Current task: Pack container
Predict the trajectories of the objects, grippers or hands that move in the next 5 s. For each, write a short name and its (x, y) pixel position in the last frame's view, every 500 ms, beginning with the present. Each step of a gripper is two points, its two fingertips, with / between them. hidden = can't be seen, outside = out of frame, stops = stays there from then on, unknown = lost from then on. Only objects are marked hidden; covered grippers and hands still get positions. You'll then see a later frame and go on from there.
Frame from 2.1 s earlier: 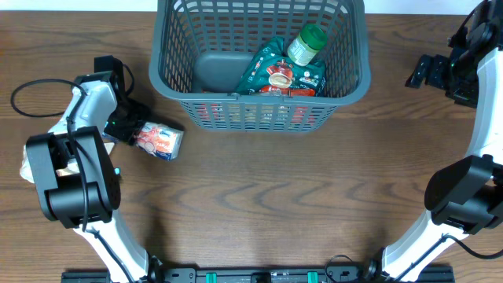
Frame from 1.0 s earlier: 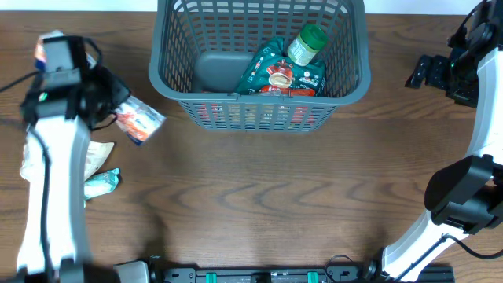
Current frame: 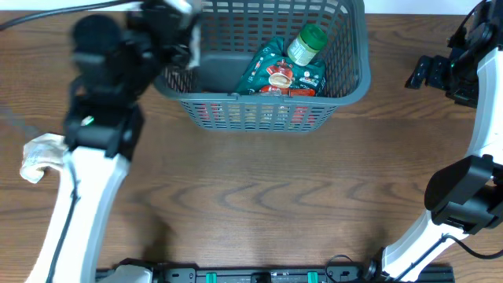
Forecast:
tissue multipack: (174, 28) (229, 40) (240, 45) (246, 57) stops
left gripper: (182, 24)/(189, 63) (220, 31)/(231, 67) (228, 35)/(242, 66) (228, 42)/(240, 79) (210, 43)/(225, 82) (187, 53)/(202, 99) (80, 77)/(97, 106) (18, 104)/(36, 124) (17, 128)/(27, 153) (48, 136)/(42, 169) (58, 143)/(54, 166)

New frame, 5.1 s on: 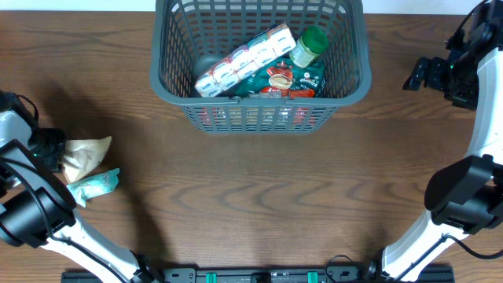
cream plastic pouch: (68, 156) (66, 153) (75, 84) (118, 42) (185, 19) (206, 29) (216, 48) (226, 67) stops
left gripper: (60, 144)/(57, 166) (60, 145)/(57, 162) (73, 78)/(76, 109) (118, 39)/(120, 72) (183, 20)/(182, 45) (201, 18)/(200, 45) (208, 21)/(208, 52) (214, 24)/(216, 60) (123, 46)/(134, 80) (61, 115)/(76, 144) (78, 160)/(89, 195)

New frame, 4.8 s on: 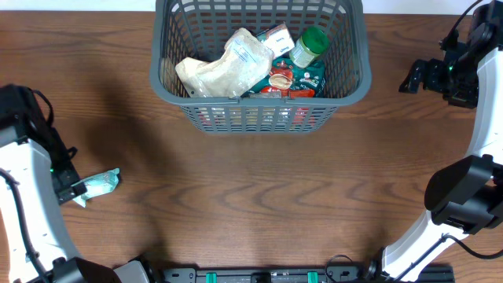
small teal packet: (94, 186) (94, 186) (94, 186) (95, 187) (97, 184) (89, 140) (108, 73) (181, 31) (233, 27) (245, 63) (237, 101)
left gripper: (69, 157)/(82, 194) (87, 163)/(95, 197) (93, 168)/(100, 201) (95, 172)/(102, 200) (96, 172)/(100, 193) (87, 130)/(88, 150) (106, 64)/(104, 86) (182, 27)/(180, 50) (234, 21)/(233, 43) (246, 41)/(250, 64) (220, 48)/(229, 75)
right gripper: (400, 91)/(451, 105) (400, 92)/(451, 106) (399, 94)/(451, 108) (398, 95)/(450, 108) (398, 96)/(450, 108) (398, 96)/(450, 108) (398, 96)/(450, 108) (397, 95)/(449, 108) (397, 95)/(449, 108) (397, 95)/(449, 108) (402, 78)/(451, 90)

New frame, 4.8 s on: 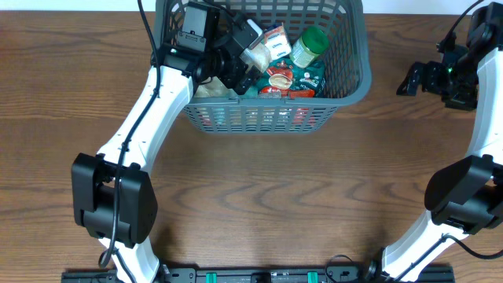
small teal packet: (238, 97) (235, 107) (233, 112) stops
left gripper: (240, 57)/(251, 82) (188, 36)/(194, 65) (130, 34)/(137, 67) (98, 69)/(110, 105) (115, 108)/(133, 135) (127, 126)/(166, 134) (121, 138)/(170, 142) (110, 148)/(167, 153) (112, 151)/(169, 157) stops
right gripper: (397, 94)/(449, 108) (409, 53)/(453, 63) (418, 34)/(456, 42) (415, 56)/(451, 63) (394, 92)/(432, 97) (364, 135)/(403, 141) (356, 156)/(395, 161) (353, 171)/(393, 175) (353, 171)/(393, 175) (361, 164)/(407, 164) (376, 183)/(437, 181)

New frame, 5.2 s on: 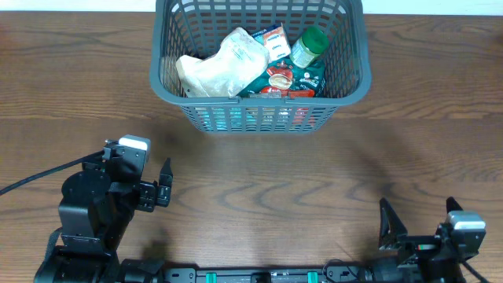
left gripper: (112, 152)/(169, 158) (112, 152)/(169, 158) (112, 152)/(169, 158) (112, 152)/(169, 158) (112, 152)/(169, 158) (111, 147)/(168, 154) (108, 131)/(164, 141) (109, 144)/(163, 149) (125, 152)/(174, 157) (127, 157)/(172, 158) (123, 160)/(167, 156)
right gripper: (383, 198)/(451, 197) (368, 174)/(433, 169) (356, 150)/(418, 144) (345, 154)/(401, 149) (341, 159)/(395, 153) stops

